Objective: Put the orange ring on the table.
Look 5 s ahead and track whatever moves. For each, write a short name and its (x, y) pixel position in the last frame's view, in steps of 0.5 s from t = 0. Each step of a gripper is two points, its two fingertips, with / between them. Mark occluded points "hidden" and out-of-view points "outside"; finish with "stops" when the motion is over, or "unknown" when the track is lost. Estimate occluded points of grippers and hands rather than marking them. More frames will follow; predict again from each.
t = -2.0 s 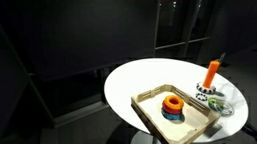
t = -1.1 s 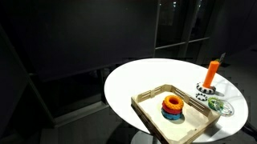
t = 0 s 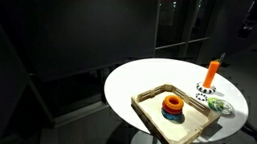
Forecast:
black robot gripper: (242, 38)/(239, 36) (229, 41)/(228, 38) (215, 43)/(217, 40) (202, 51)/(206, 47) (188, 70)/(194, 63) (184, 77)/(189, 69) (184, 81)/(188, 73) (182, 89)/(185, 80) (175, 98)/(178, 88) (172, 105)/(175, 94) (172, 107)/(175, 97)

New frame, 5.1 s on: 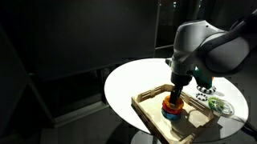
orange ring: (174, 102) (174, 102) (172, 100) (161, 113) (156, 119) stops
red ring: (172, 108) (172, 107) (171, 105) (165, 106) (162, 107) stops
black robot gripper: (171, 108)/(175, 98) (171, 108)/(174, 99) (169, 104)/(173, 97) (169, 94)/(173, 90) (170, 88)/(177, 83) (167, 93)/(175, 85) (164, 99)/(172, 90) (163, 104)/(171, 95) (158, 114)/(166, 103) (154, 121)/(162, 110) (152, 122)/(158, 114)

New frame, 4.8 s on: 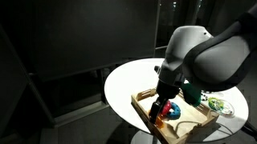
orange ring: (156, 119) (155, 116) (153, 110) (154, 96) (165, 85) (181, 84) (198, 86) (209, 89) (209, 92) (207, 96) (206, 98)
black robot gripper: (152, 123)/(160, 113) (152, 121)/(156, 115) (150, 113)/(153, 109) (151, 98)/(154, 95) (163, 86)/(165, 83) (178, 86)/(181, 82) (195, 88)/(197, 85) (206, 91)/(208, 87) (206, 95)/(207, 90) (204, 99)/(206, 95) (198, 101)/(205, 94)

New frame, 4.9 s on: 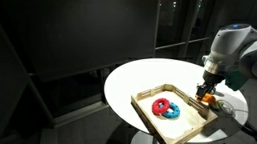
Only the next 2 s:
black robot gripper: (199, 101)/(206, 94) (192, 99)/(202, 92) (195, 94)/(204, 87) (202, 84)/(210, 78) (210, 70)/(216, 66)

